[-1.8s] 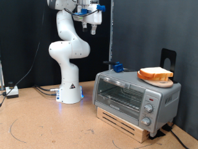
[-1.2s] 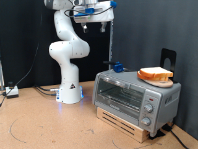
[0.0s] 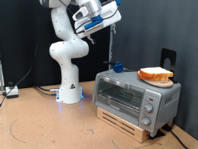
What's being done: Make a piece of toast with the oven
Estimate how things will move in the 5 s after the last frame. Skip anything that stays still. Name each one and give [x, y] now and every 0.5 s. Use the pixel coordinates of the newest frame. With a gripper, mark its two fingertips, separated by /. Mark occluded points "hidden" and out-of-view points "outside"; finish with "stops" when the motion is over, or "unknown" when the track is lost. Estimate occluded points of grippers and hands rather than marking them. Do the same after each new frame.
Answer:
glass oven door with handle: [118, 97] [118, 97] [118, 97] [118, 97] [118, 97] [118, 97] [118, 97] [117, 98] [116, 99] [113, 101] [111, 104]
gripper: [96, 43]/[113, 35] [97, 46]/[112, 36] [93, 51]/[104, 40] [89, 57]/[100, 46] [93, 65]/[103, 55] [95, 77]/[105, 67] [97, 84]/[107, 75] [98, 88]/[109, 78] [91, 90]/[103, 81] [85, 94]/[98, 85] [82, 99]/[96, 91]

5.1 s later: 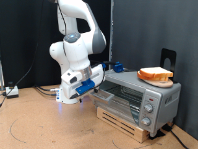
glass oven door with handle: [111, 105] [109, 109] [106, 114] [105, 118] [104, 121] [104, 123] [103, 124] stops
gripper: [81, 101]/[96, 93] [78, 108]/[93, 100] [74, 116]/[90, 109] [74, 126]/[90, 119] [72, 133]/[89, 125] [69, 137]/[86, 130] [62, 140]/[80, 132] [65, 135]/[82, 125] [69, 118]/[83, 104] [67, 100]/[79, 85] [75, 92]/[82, 76]

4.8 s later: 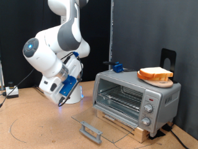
gripper: [69, 97]/[79, 82] [82, 85]/[86, 70] [89, 76]/[90, 61] [100, 65]/[94, 54] [107, 50]/[98, 43] [108, 50]/[99, 45] [105, 42]/[96, 39] [105, 37]/[96, 35] [112, 43]/[103, 40] [116, 53]/[108, 50] [117, 57]/[110, 54]

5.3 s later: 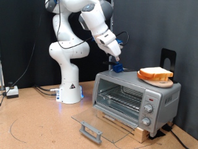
spatula with blue grip block: [118, 67] [118, 67] [118, 67] [118, 67] [118, 67] [118, 67] [118, 67] [119, 67] [119, 66] [121, 63] [119, 60]
gripper: [117, 60]/[110, 56] [117, 61]/[109, 57] [118, 64]/[110, 59] [121, 65]/[113, 62] [123, 67]/[115, 63] [123, 68]/[116, 65] [122, 70]/[115, 65] [122, 70]/[115, 66] [120, 69]/[117, 67] [123, 63]/[119, 62] [122, 62]/[119, 61]

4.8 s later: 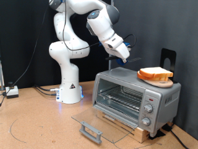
spatula with blue grip block: [123, 60] [114, 61] [103, 62] [96, 63] [98, 66] [105, 72] [116, 74] [122, 73] [123, 71] [125, 71] [127, 70]
slice of bread: [156, 72] [156, 72] [156, 72] [156, 72] [156, 72] [156, 72] [156, 72] [156, 72] [156, 71] [154, 71] [152, 71]
gripper: [124, 62]/[120, 60] [115, 64]/[114, 62] [102, 64]/[102, 62] [94, 65]/[94, 63] [96, 68]/[96, 66] [103, 75]/[102, 72] [116, 76]/[115, 73] [122, 76]/[121, 74] [122, 74]/[120, 71] [123, 74]/[121, 71] [126, 72]/[123, 70]

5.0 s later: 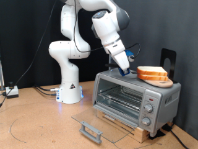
spatula with blue grip block: [127, 70] [130, 70] [133, 70] [135, 69] [130, 67] [122, 66] [109, 68] [93, 70] [83, 73] [72, 77] [66, 86]
slice of bread: [152, 71] [154, 71] [155, 71] [156, 68] [150, 65] [143, 65] [131, 67] [116, 70] [105, 74] [95, 77] [89, 88]
gripper: [126, 72]/[123, 70] [129, 71]/[127, 69] [131, 72]/[130, 70] [133, 71]/[132, 68] [130, 70]/[128, 67] [123, 68]/[122, 66] [107, 71]/[106, 69] [91, 73]/[91, 70] [74, 75]/[76, 72] [68, 79]/[70, 76] [62, 90]/[63, 87]

